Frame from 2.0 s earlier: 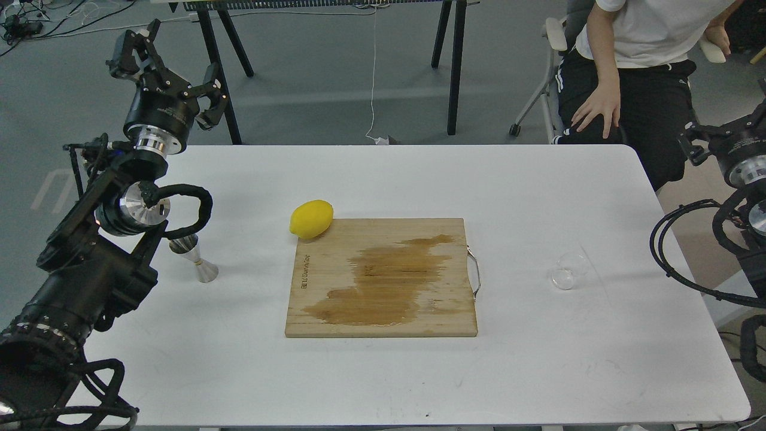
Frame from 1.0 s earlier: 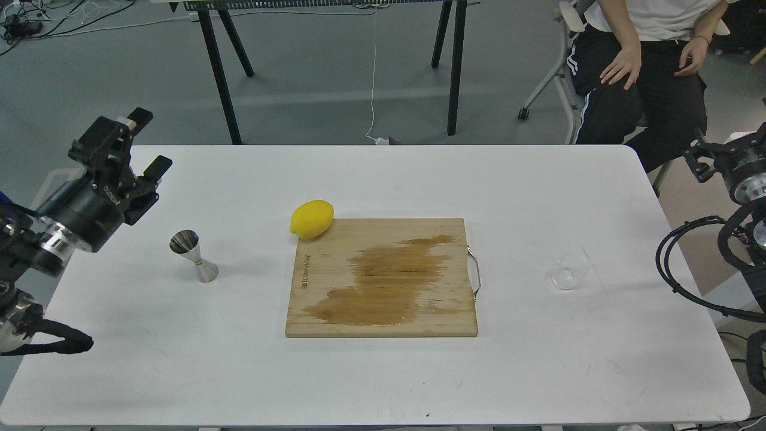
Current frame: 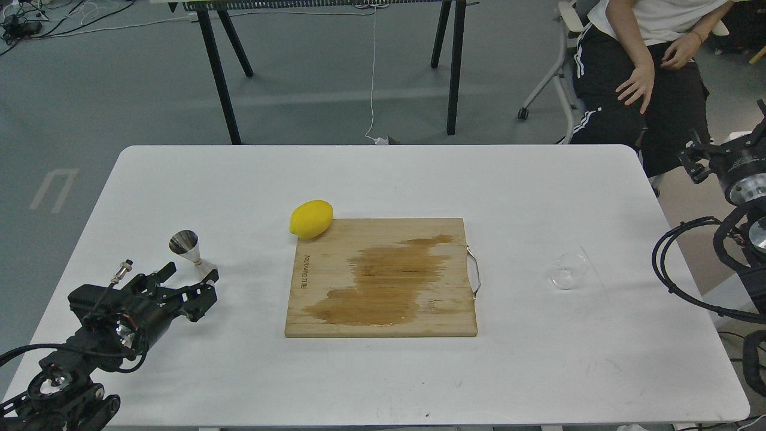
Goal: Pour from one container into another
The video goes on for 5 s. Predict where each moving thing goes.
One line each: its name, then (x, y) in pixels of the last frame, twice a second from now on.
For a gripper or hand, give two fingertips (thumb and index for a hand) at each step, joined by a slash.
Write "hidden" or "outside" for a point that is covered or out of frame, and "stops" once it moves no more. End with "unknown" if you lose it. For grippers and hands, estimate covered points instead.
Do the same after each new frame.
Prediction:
steel jigger: (194, 256) (193, 254) (199, 229) (283, 162) (402, 237) (381, 246) (375, 251) stops
hand on the right: (666, 57)/(662, 66) (667, 59)/(665, 67) (671, 59)/(668, 67) (681, 53)/(680, 60) (675, 52)/(675, 61) stops
robot's left gripper: (209, 276)/(169, 268) (204, 253)/(192, 251) (196, 228)/(194, 228) (311, 152)/(309, 151) (402, 237)/(400, 235) (387, 251)/(377, 241) (386, 258)/(368, 242) (391, 262)/(365, 239) (405, 257)/(370, 227) (412, 248)/(376, 217) (389, 146)/(346, 114)
robot's right gripper: (754, 111)/(693, 135) (763, 111)/(700, 134) (761, 112)/(698, 135) outside/(704, 135) outside/(728, 146) outside/(728, 146) outside/(728, 146) outside/(728, 146) outside/(729, 145) outside/(728, 144) outside/(734, 146)

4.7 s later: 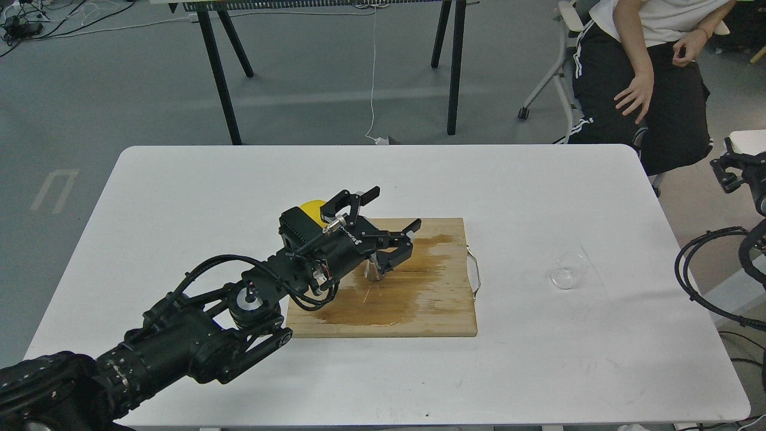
small clear glass cup: (569, 271) (569, 271) (569, 271) (569, 271) (569, 271) (569, 271) (567, 270) (551, 255) (495, 222) (415, 203) (400, 198)
robot's left gripper: (412, 221)/(373, 190) (356, 49)/(305, 25) outside (131, 9)/(189, 50) (115, 14)/(176, 52) (100, 10)/(162, 50) (82, 4)/(146, 44) (76, 3)/(141, 43) outside/(134, 40) stops
robot's right gripper: outside/(729, 144) outside/(758, 144) outside/(744, 191) (719, 235)/(661, 249) (640, 271)/(590, 281) (581, 276)/(537, 281) (569, 270)/(543, 272) (555, 261)/(535, 263) (499, 205)/(480, 215) (408, 188)/(394, 208) (399, 182)/(390, 202)

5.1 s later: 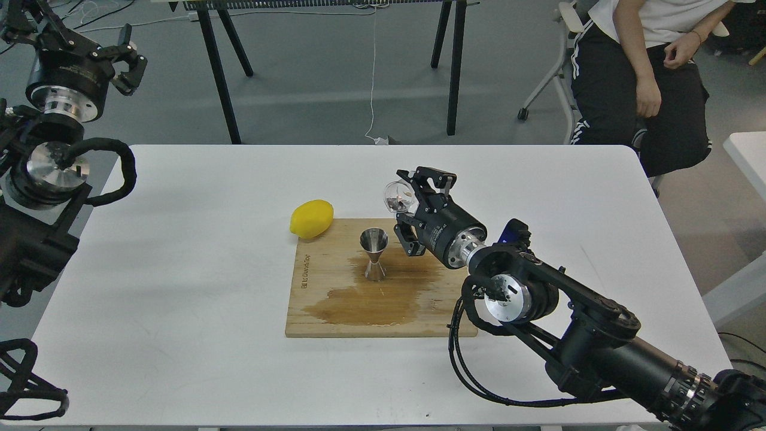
small clear glass cup: (400, 198) (388, 203) (377, 208) (369, 214) (367, 216) (372, 209) (372, 208) (372, 206) (382, 202) (464, 171) (517, 192)
robot's left gripper: (63, 0)/(130, 41) (61, 5)/(127, 45) (60, 4)/(126, 45) (60, 5)/(126, 45) (59, 4)/(125, 45) (56, 4)/(123, 44) (55, 4)/(122, 44) (55, 4)/(122, 44) (48, 3)/(116, 44) (47, 2)/(116, 43) (57, 1)/(124, 42)
robot's right gripper: (399, 180)/(391, 201) (387, 188)/(383, 208) (370, 190)/(370, 209) (365, 197)/(368, 214) (362, 198)/(367, 215) (369, 189)/(373, 206) (372, 181)/(377, 198) (367, 191)/(376, 204) (372, 196)/(383, 207) (463, 144)/(458, 165) (546, 184)/(526, 198)

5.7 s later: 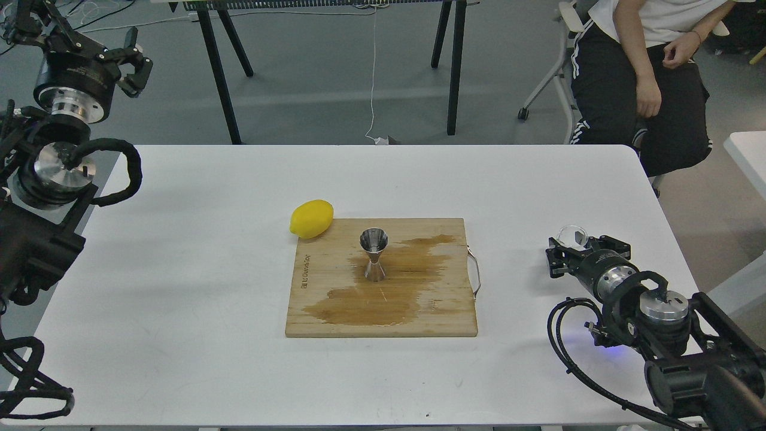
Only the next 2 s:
robot's right gripper: (575, 238)/(551, 243) (576, 240)/(546, 247) (572, 244)/(552, 248) (578, 245)/(542, 253) (581, 207)/(537, 219)

